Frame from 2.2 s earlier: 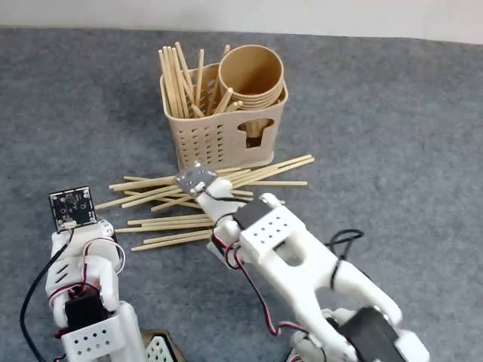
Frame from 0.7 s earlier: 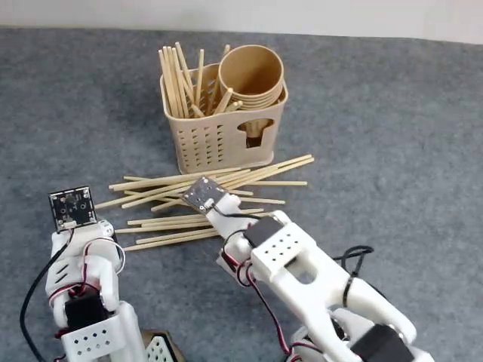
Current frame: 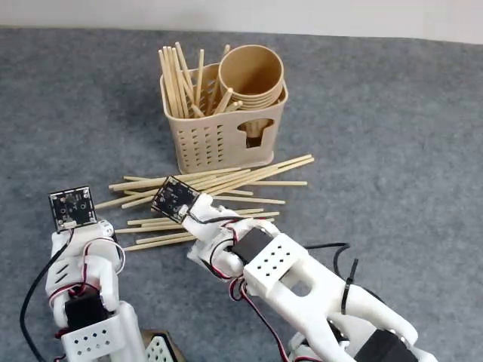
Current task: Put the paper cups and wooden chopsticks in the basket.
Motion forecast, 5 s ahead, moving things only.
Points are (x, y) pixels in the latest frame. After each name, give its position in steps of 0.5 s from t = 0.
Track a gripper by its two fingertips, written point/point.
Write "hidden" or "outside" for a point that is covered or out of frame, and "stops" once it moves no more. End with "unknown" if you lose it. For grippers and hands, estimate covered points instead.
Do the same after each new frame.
wooden chopstick: (208, 228) (207, 226) (204, 235) (212, 249) (217, 242) (211, 213) (196, 169) (186, 138) (193, 93) (203, 55) (206, 57)
wooden chopstick: (198, 235) (198, 234) (204, 242) (216, 254) (219, 247) (214, 219) (196, 174) (185, 142) (198, 86) (207, 49) (210, 55)
right gripper: (212, 240)/(226, 219) (218, 242)/(229, 220) (220, 242)/(227, 228) (223, 251)/(228, 244) (225, 251)/(230, 245) (223, 233)/(229, 228) (200, 189)/(209, 185) (188, 158)/(198, 156) (189, 109)/(201, 108) (197, 64)/(209, 64) (198, 52)/(213, 50)

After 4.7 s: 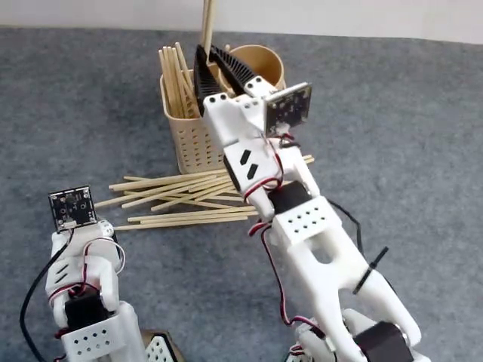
wooden chopstick: (205, 40) (208, 68) (211, 96) (213, 113) stops
wooden chopstick: (208, 35) (210, 68) (212, 101) (214, 121) stops
left gripper: (82, 243)/(106, 238) (82, 243)/(106, 238) (82, 243)/(106, 238) (82, 243)/(106, 238) (82, 243)/(106, 238) (82, 243)/(106, 238) (78, 242)/(103, 238) (70, 220)/(103, 220) (85, 207)/(118, 214) (139, 195)/(164, 213) (180, 196)/(197, 219)
right gripper: (199, 46)/(211, 47) (197, 55)/(215, 52) (195, 65)/(218, 57) (196, 73)/(224, 62) (199, 121)/(225, 104) (223, 179)/(246, 163) (266, 193)/(289, 185) (282, 193)/(305, 187) (296, 190)/(319, 188) (311, 187)/(331, 185) (315, 183)/(334, 182)

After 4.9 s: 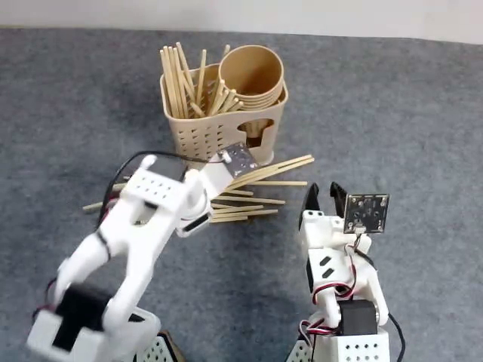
wooden chopstick: (195, 213) (194, 207) (194, 207) (198, 213) (208, 207) (212, 193) (217, 179) (219, 152) (203, 106) (177, 62) (171, 39)
wooden chopstick: (180, 223) (180, 223) (178, 222) (185, 219) (181, 219) (184, 212) (187, 205) (192, 181) (188, 142) (178, 100) (171, 64)
wooden chopstick: (208, 217) (209, 216) (198, 213) (199, 226) (195, 226) stops
left gripper: (178, 196)/(196, 219) (186, 198)/(201, 221) (192, 202)/(198, 213) (195, 208)/(199, 216) (189, 209)/(195, 216) (190, 203)/(196, 209) (191, 196)/(197, 202) (196, 171)/(203, 176) (189, 129)/(197, 132) (173, 82)/(183, 83) (167, 44)/(177, 44)

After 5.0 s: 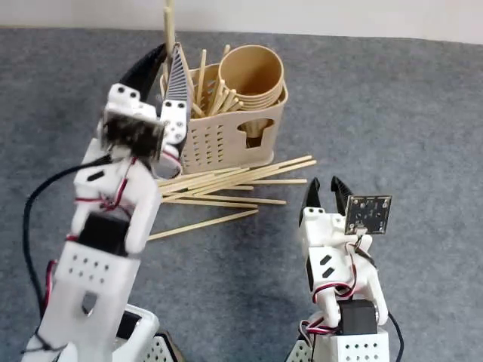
wooden chopstick: (171, 39) (177, 53) (186, 124) stops
wooden chopstick: (171, 64) (180, 72) (181, 127) stops
left gripper: (167, 44)/(177, 44) (174, 59)/(184, 58) (169, 69)/(186, 70) (172, 123)/(189, 130) (175, 177)/(193, 191) (185, 192)/(198, 208) (193, 198)/(205, 214) (197, 207)/(208, 223) (195, 199)/(207, 217) (196, 202)/(208, 220) (198, 204)/(210, 223)
right gripper: (315, 178)/(334, 176) (315, 178)/(334, 176) (315, 178)/(334, 176) (315, 178)/(334, 176) (315, 178)/(334, 176) (326, 177)/(345, 177) stops

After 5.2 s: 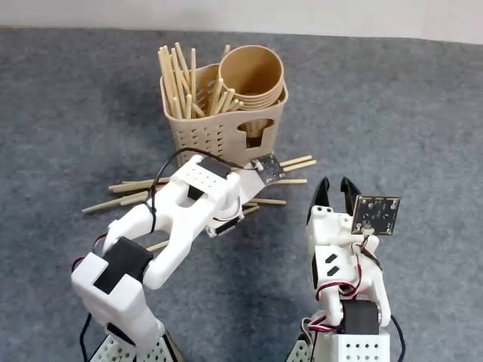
wooden chopstick: (195, 231) (192, 235) (190, 239) (181, 219) (192, 137) (179, 54) (179, 67) (187, 98) (192, 123) stops
left gripper: (198, 205)/(211, 225) (205, 217)/(209, 224) (205, 223)/(208, 229) (192, 203)/(198, 208) (193, 126)/(201, 128) (173, 40)/(183, 42) (167, 42)/(180, 44) (166, 61)/(183, 64) (162, 88)/(181, 92) (146, 153)/(162, 154) (141, 178)/(156, 177)

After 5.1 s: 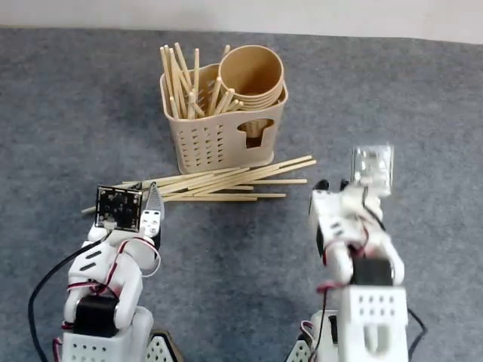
wooden chopstick: (216, 186) (216, 186) (216, 186) (217, 190) (218, 196) (225, 218) (241, 265) (247, 284) stops
wooden chopstick: (248, 173) (248, 173) (248, 173) (249, 177) (250, 182) (256, 189) (270, 201) (275, 213) (275, 227) (275, 235) (274, 235)
wooden chopstick: (255, 178) (255, 178) (255, 178) (255, 182) (255, 186) (260, 193) (272, 204) (277, 216) (278, 230) (278, 239) (278, 240)
left gripper: (140, 183)/(155, 182) (129, 186)/(144, 185) stops
right gripper: (325, 180)/(344, 180) (323, 163)/(341, 167) (309, 155)/(326, 164) (304, 157)/(318, 166) (302, 162)/(311, 169) (305, 165)/(311, 171) (313, 164)/(319, 169) (316, 170)/(323, 175) (313, 180)/(322, 185) (310, 187)/(323, 194) (308, 190)/(320, 198)

